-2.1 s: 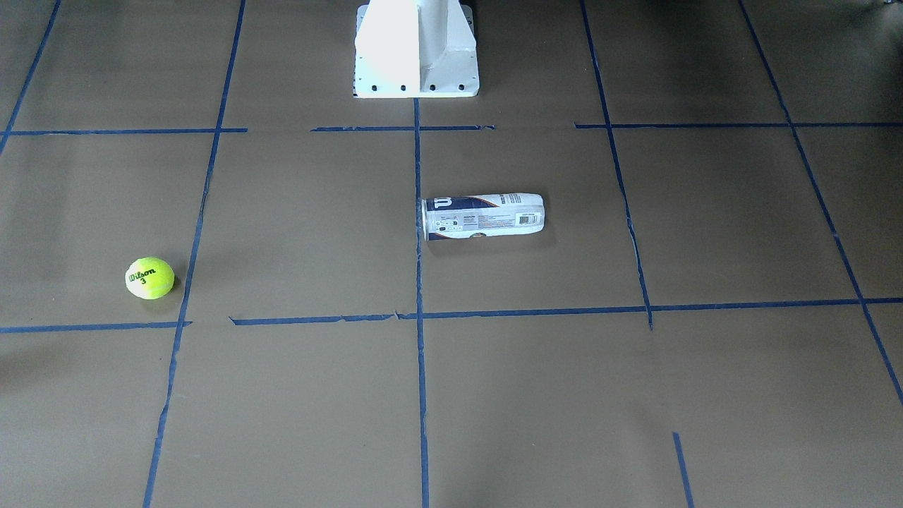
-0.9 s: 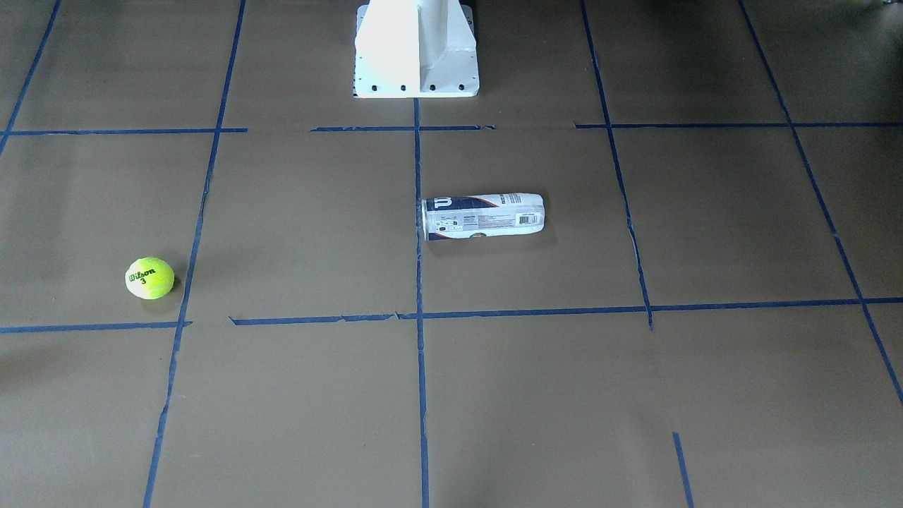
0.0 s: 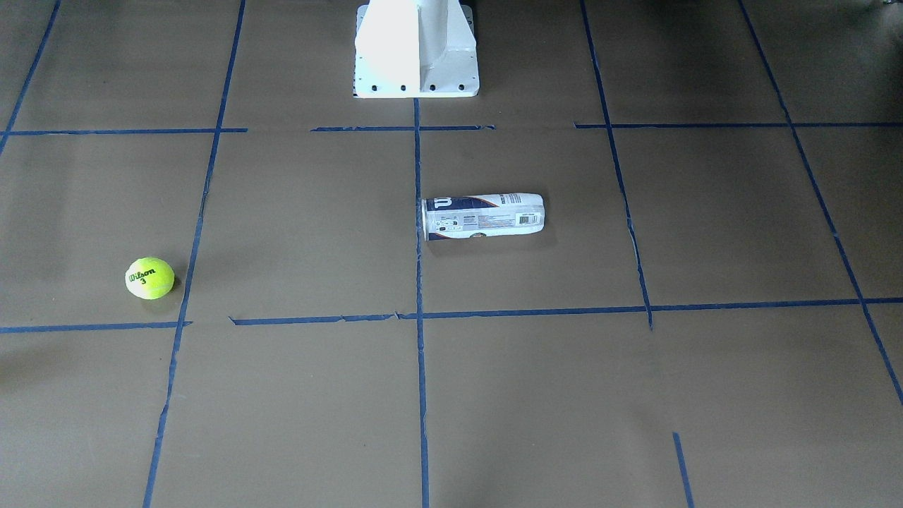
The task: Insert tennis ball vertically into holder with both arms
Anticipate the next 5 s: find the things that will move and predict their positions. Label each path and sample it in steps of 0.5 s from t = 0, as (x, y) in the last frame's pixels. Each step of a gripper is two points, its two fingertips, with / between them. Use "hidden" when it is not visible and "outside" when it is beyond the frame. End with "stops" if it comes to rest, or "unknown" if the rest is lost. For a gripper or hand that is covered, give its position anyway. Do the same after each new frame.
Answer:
robot's left gripper: outside outside outside (876, 178)/(823, 154) (733, 208)/(690, 167) (611, 211)/(577, 168) (538, 205)/(513, 162) (479, 214)/(463, 172) (449, 228)/(440, 187) (446, 229)/(440, 191) (445, 232)/(441, 194)

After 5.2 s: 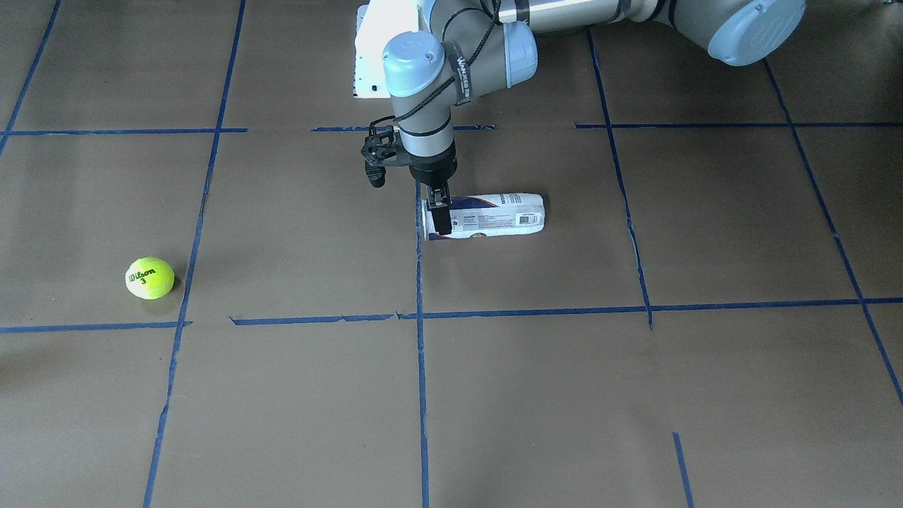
white and blue tennis ball can: (484, 216) (484, 216) (483, 216) (483, 217) (469, 213) (444, 207) (418, 195) (390, 180) (396, 183) (411, 191) (414, 193)
robot's left gripper: (446, 234)/(442, 196) (450, 238)/(445, 200) (451, 240)/(447, 202) (450, 246)/(446, 211) (442, 247)/(440, 217) (417, 236)/(415, 207) (379, 216)/(368, 187) (371, 194)/(347, 161) (387, 198)/(361, 162) (410, 202)/(383, 169) (417, 203)/(390, 170)
robot's right gripper: outside outside outside outside outside outside outside outside outside (40, 225)/outside (71, 232)/(8, 251)

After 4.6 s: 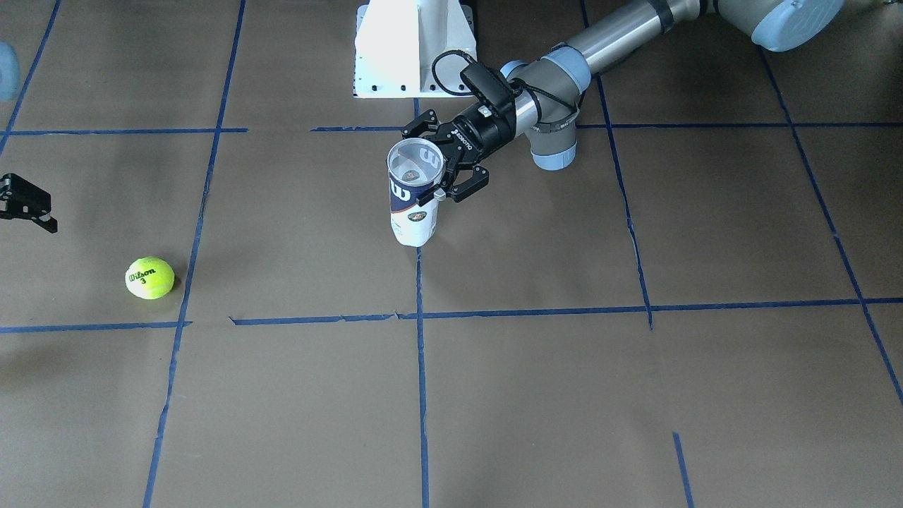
yellow Wilson tennis ball: (150, 278) (150, 278) (150, 278) (150, 278) (151, 277) (158, 272) (166, 267) (223, 234) (307, 188) (384, 148) hidden
robot's right gripper: (51, 228)/outside (78, 233)/(16, 251) (109, 235)/(49, 253) (160, 251)/(101, 265) (175, 261)/(117, 272) (181, 271)/(124, 282) (177, 279)/(136, 287) (242, 238)/(202, 248) (359, 167)/(321, 179) (425, 137)/(385, 149) (437, 141)/(397, 151)

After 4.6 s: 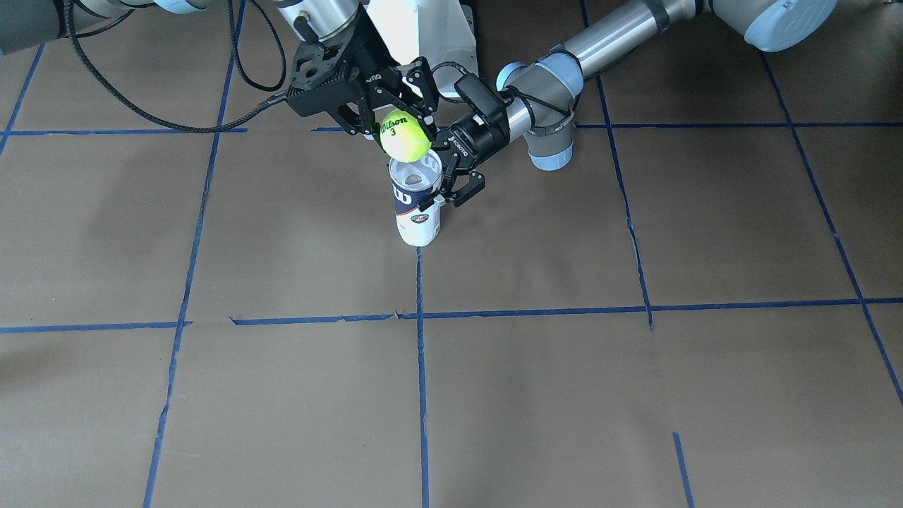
robot's right gripper: (431, 138)/(391, 149) (438, 141)/(397, 151) (441, 136)/(385, 150) (382, 165)/(326, 176) (187, 239)/(123, 248) (3, 315)/outside outside outside outside outside outside

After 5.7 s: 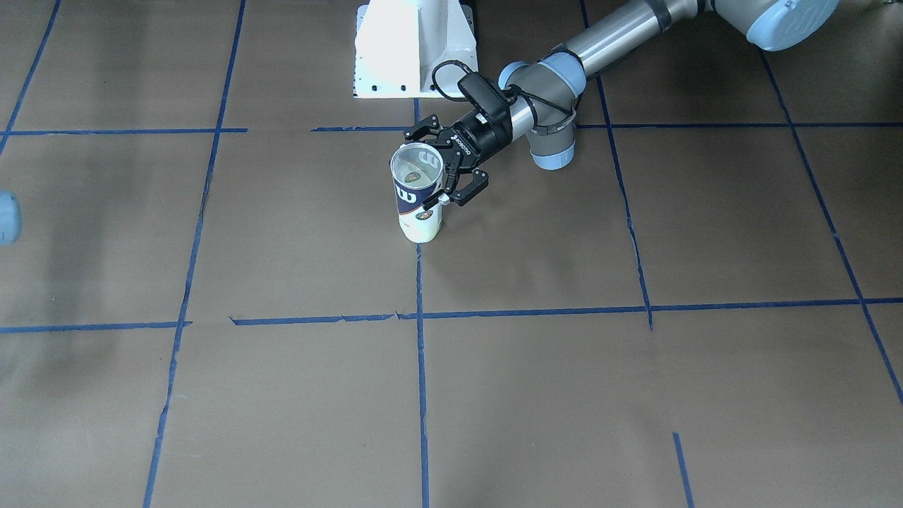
yellow Roland Garros tennis ball: hidden (93, 332) (244, 232) (365, 154) (387, 148) (406, 151) (411, 186) (414, 194) stops
robot's left gripper: (421, 208)/(391, 171) (421, 208)/(390, 171) (422, 208)/(391, 171) (422, 208)/(391, 171) (420, 207)/(390, 170) (421, 206)/(391, 169) (421, 206)/(391, 169) (421, 205)/(390, 166) (412, 182)/(379, 139) (417, 164)/(380, 120) (475, 180)/(423, 133)
robot's right gripper: outside (103, 338)/(54, 345) (296, 208)/(257, 214) (393, 148)/(356, 155) (420, 141)/(383, 149) (423, 145)/(384, 153) (425, 146)/(378, 155) (427, 144)/(373, 154) (390, 164)/(334, 173) (265, 195)/(209, 200) (179, 222)/(124, 224)

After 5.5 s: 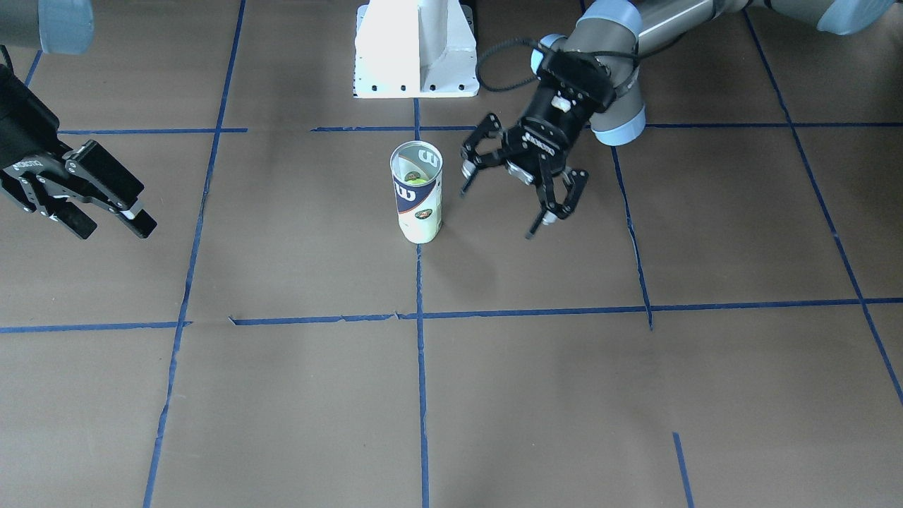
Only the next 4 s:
robot's left gripper: (525, 235)/(464, 197) (632, 301)/(572, 276) (786, 313)/(727, 298) (899, 281)/(836, 269) outside outside outside outside outside
robot's right gripper: (146, 231)/(90, 233) (90, 238)/(30, 242) (8, 250)/outside outside outside outside outside outside outside

